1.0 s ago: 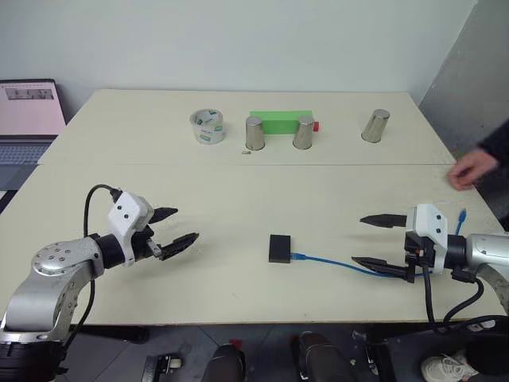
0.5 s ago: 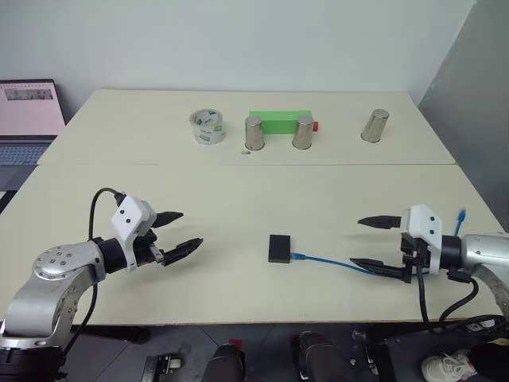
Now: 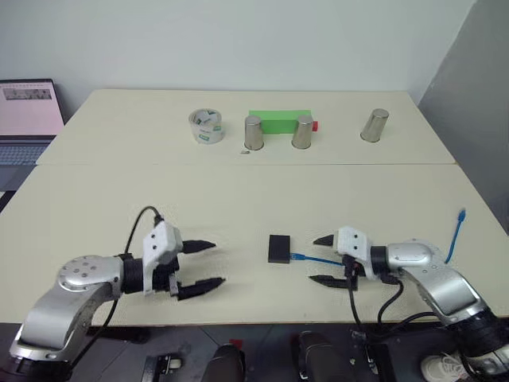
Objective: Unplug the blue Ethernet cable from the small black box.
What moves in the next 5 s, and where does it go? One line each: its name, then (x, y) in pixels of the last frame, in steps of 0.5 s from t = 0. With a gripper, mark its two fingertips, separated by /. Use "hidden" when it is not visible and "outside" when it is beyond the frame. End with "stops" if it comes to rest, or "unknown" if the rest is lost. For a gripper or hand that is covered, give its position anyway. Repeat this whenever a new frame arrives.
small black box: (279, 248) (279, 248) (270, 240) (259, 230) (256, 226) (251, 230) (258, 237) (262, 240) (263, 240) stops
blue Ethernet cable: (391, 259) (391, 259) (382, 250) (371, 239) (368, 237) (365, 237) (368, 243) (369, 245) stops
left gripper: (216, 245)/(226, 279) (224, 251)/(232, 286) (237, 239)/(244, 262) (254, 228)/(257, 237) (256, 227)/(258, 232) (254, 231)/(254, 237) (258, 237)/(258, 244) (262, 240)/(261, 247) stops
right gripper: (313, 243)/(308, 277) (297, 249)/(295, 266) (289, 241)/(290, 250) (281, 227)/(282, 234) (277, 223)/(279, 228) (284, 232)/(287, 249) (283, 229)/(281, 246) (276, 240)/(274, 255) (276, 240)/(274, 255) (276, 245)/(275, 251) (279, 246)/(278, 251)

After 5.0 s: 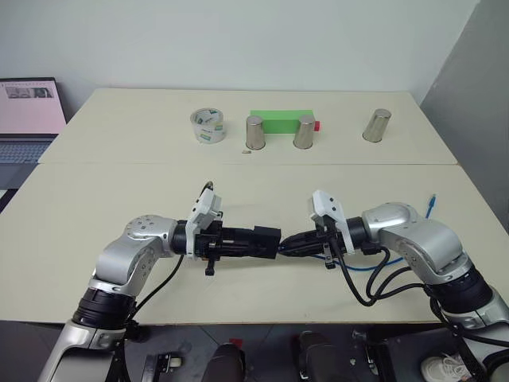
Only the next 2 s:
small black box: (266, 243) (255, 236) (234, 220) (200, 196) (173, 179)
blue Ethernet cable: (370, 247) (386, 244) (394, 235) (399, 233) (406, 232)
left gripper: (265, 243)/(264, 249) (255, 237)/(255, 243) (236, 220)/(236, 227) (202, 193)/(203, 200) (174, 174)/(177, 181)
right gripper: (279, 246)/(278, 251) (305, 228)/(305, 232) (308, 193)/(307, 202) (291, 188)/(284, 208) (278, 183)/(266, 213)

